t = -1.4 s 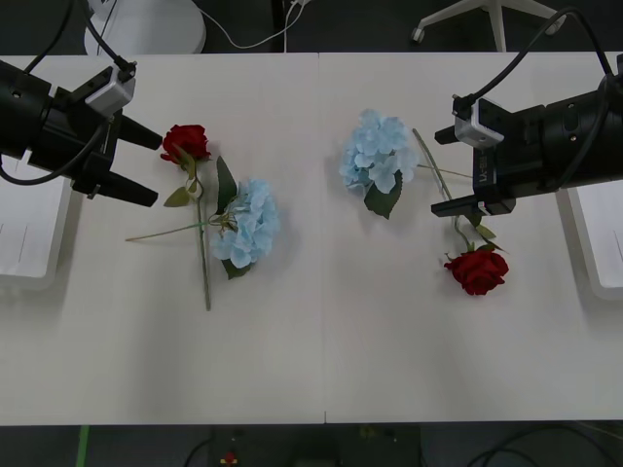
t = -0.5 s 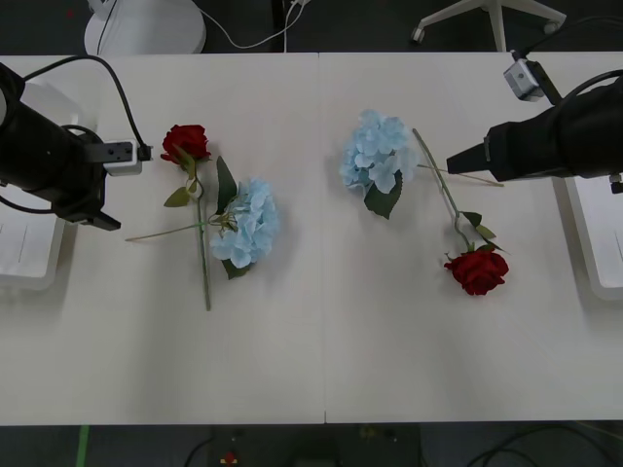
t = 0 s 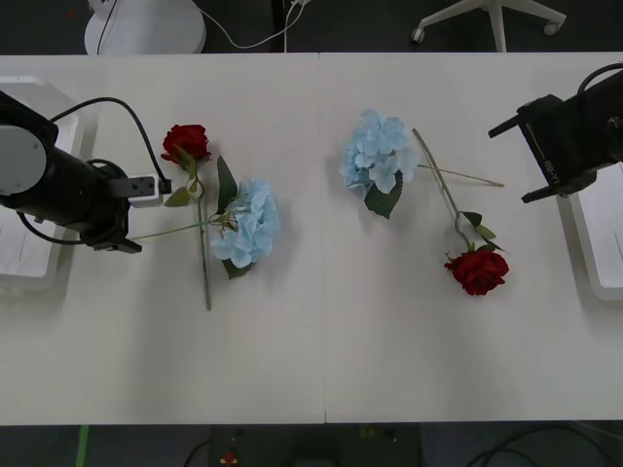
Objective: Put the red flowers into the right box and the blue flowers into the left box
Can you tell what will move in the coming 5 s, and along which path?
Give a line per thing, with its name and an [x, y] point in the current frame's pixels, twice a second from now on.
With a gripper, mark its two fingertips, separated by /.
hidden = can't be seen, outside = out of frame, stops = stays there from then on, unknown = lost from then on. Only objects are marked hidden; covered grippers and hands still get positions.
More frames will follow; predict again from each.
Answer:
blue hydrangea: [230, 223] [230, 224] [231, 224] [237, 194] [130, 110] [46, 91] [27, 130] [9, 169] [2, 187] [2, 195] [2, 195]
blue hydrangea: [391, 163] [391, 163] [391, 163] [391, 163] [391, 163] [391, 163] [391, 163] [391, 163] [391, 164] [383, 182] [349, 243]
red rose: [465, 233] [465, 233] [465, 233] [465, 233] [465, 233] [466, 234] [467, 234] [468, 234] [471, 241] [484, 245] [516, 219]
robot's left gripper: [140, 246]/[139, 196] [175, 268]/[176, 221] [193, 242]/[193, 230] [211, 222]/[211, 221] [131, 141]/[131, 141] outside outside outside outside [45, 158]/outside [157, 196]/[101, 208]
robot's right gripper: [495, 136]/[523, 193] [476, 144]/[468, 197] [474, 154]/[443, 189] [491, 174]/[457, 205] [480, 203]/[446, 235] [489, 219]/[454, 246] [486, 224]/[450, 251] [478, 235]/[458, 250] [470, 245]/[469, 245] [481, 258]/[481, 258] [525, 224]/[525, 224]

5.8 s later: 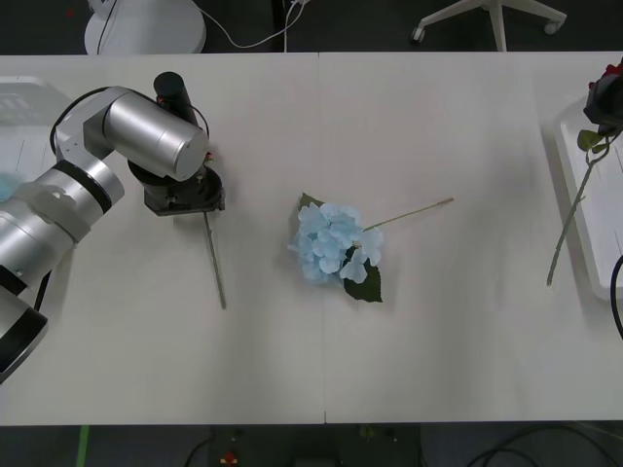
red rose: [197, 192] [197, 192] [201, 181] [194, 140] [185, 92] [196, 72] [222, 70] [248, 68] [253, 68] stops
red rose: [595, 154] [617, 108] [620, 105] [618, 128] [615, 153] [613, 163] stops
robot's left gripper: [221, 205]/[171, 210] [217, 215]/[194, 218] [206, 203]/[205, 203] [183, 155]/[183, 155] [179, 138]/[178, 138] [230, 101]/[230, 100] [273, 108]/[273, 108] stops
robot's right gripper: [606, 129]/[607, 129] outside outside outside [612, 165]/outside [547, 136]/[585, 116] [471, 174]/[491, 165] [416, 214]/[429, 208] [365, 234]/[374, 230] [303, 219]/[322, 217] [263, 190]/[285, 200]

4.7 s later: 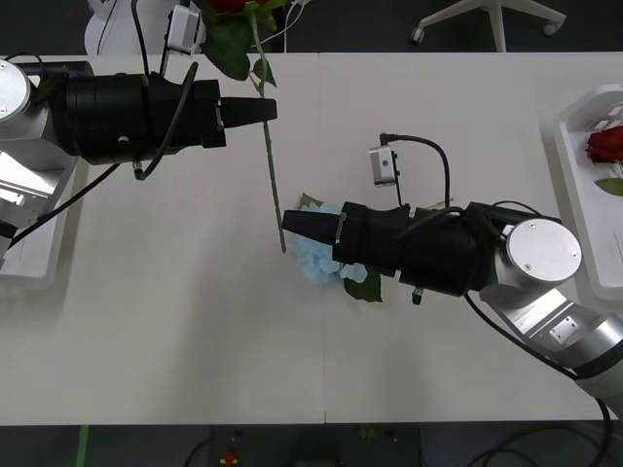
red rose: [253, 68] [253, 68] [256, 71] [259, 74] [263, 78] [352, 83] [442, 88] hidden hidden hidden hidden
robot's left gripper: [274, 107]/[274, 107] [274, 107]/[274, 107] [274, 107]/[274, 107] [274, 107]/[274, 107] [279, 107]/[270, 106] [280, 110]/[270, 110] [193, 112]/[187, 106] [54, 173]/[49, 123] [53, 194]/[55, 135] [55, 200]/[56, 133] [79, 226]/[87, 162]
robot's right gripper: [282, 215]/[303, 217] [248, 181]/[271, 192] [243, 181]/[259, 188] [245, 180]/[246, 181] [244, 178]/[244, 179] [254, 184]/[254, 184] [405, 176]/[406, 176] [612, 151]/[613, 151] outside outside outside

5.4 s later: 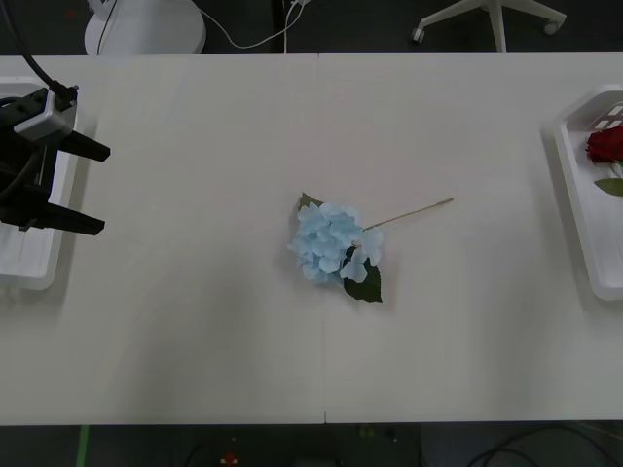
blue hydrangea: [349, 245] [349, 245] [349, 245] [349, 245] [350, 245] [352, 246] [352, 246] [335, 220] [302, 107] [268, 29] [217, 10]
robot's left gripper: [99, 224]/[105, 159] [101, 223]/[106, 159] [101, 222]/[106, 158] [101, 222]/[106, 158] [101, 222]/[106, 158] [101, 222]/[106, 158] [101, 222]/[106, 158] [101, 222]/[106, 158] [113, 205]/[115, 140] [125, 156]/[125, 128] [189, 151]/[181, 144]
robot's right gripper: outside [587, 166]/[593, 113] [487, 213]/[469, 165] [411, 240]/[392, 196] [383, 247]/[365, 205] [380, 256]/[363, 216] [370, 242]/[366, 231] [357, 230]/[357, 229] [307, 131]/[307, 130] [262, 49]/[262, 50] [198, 30]/[199, 30]

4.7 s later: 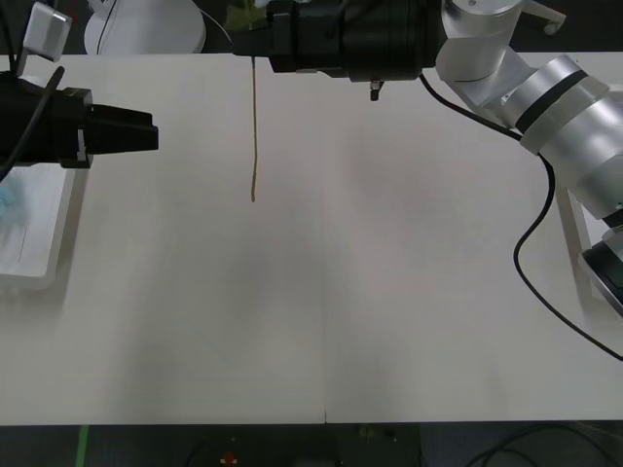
blue hydrangea: [253, 15] [216, 10] [215, 9] [215, 9] [214, 9] [158, 15] [50, 47] [2, 86] [4, 112] [7, 138] [8, 149]
robot's left gripper: [154, 136]/[151, 123] [201, 152]/[194, 150] [237, 131]/[229, 134] [241, 130]/[241, 130] [240, 128]/[240, 128] [200, 127]/[199, 127] [9, 154]/[9, 154] outside outside outside outside
robot's right gripper: [232, 40]/[232, 40] [196, 35]/[196, 35] [197, 29]/[197, 29] [197, 28]/[198, 28] [184, 18]/[216, 26] [198, 48]/[235, 48] [347, 122]/[350, 86] [424, 154]/[416, 104] [423, 143]/[424, 92] [421, 148]/[420, 98] [421, 149]/[420, 99]

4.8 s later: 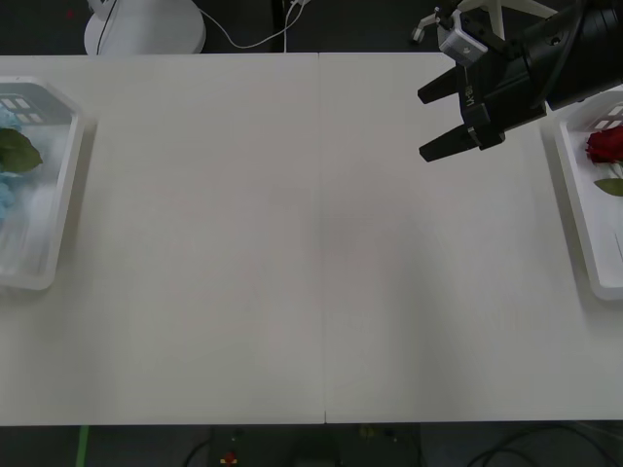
robot's left gripper: outside outside [81, 187]/[73, 143] [172, 185]/[164, 139] [203, 188]/[198, 141] [210, 194]/[207, 146] stops
robot's right gripper: [422, 149]/[420, 98] [422, 150]/[420, 100] [422, 152]/[420, 101] [422, 152]/[420, 101] [422, 152]/[420, 101] [422, 152]/[420, 101] [422, 152]/[420, 101] [422, 152]/[420, 101] [422, 152]/[420, 101] [422, 152]/[420, 101] [426, 185]/[424, 138]

